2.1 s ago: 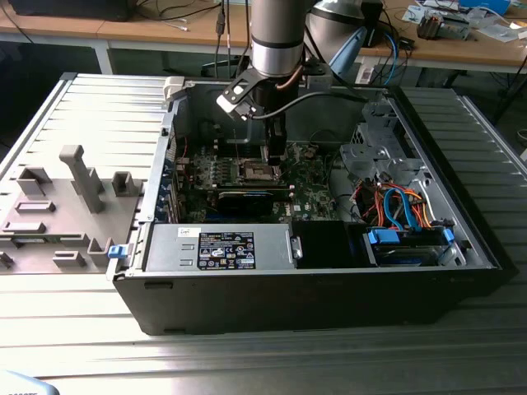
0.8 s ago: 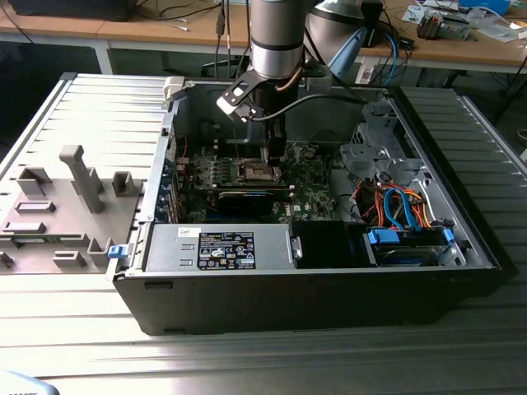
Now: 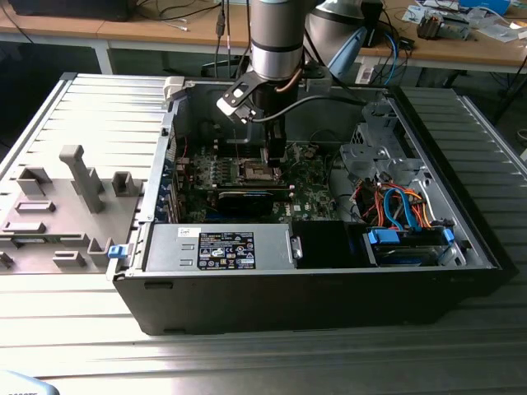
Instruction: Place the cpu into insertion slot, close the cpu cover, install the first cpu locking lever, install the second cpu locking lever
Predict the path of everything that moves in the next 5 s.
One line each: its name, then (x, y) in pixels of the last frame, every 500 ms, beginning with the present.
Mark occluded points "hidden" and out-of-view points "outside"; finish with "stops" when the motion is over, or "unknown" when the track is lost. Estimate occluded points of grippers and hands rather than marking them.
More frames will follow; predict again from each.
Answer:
cpu chip: (273, 158) (273, 158) (273, 159) (273, 159) (273, 160) (273, 160) (273, 160) (272, 161) (267, 161) stops

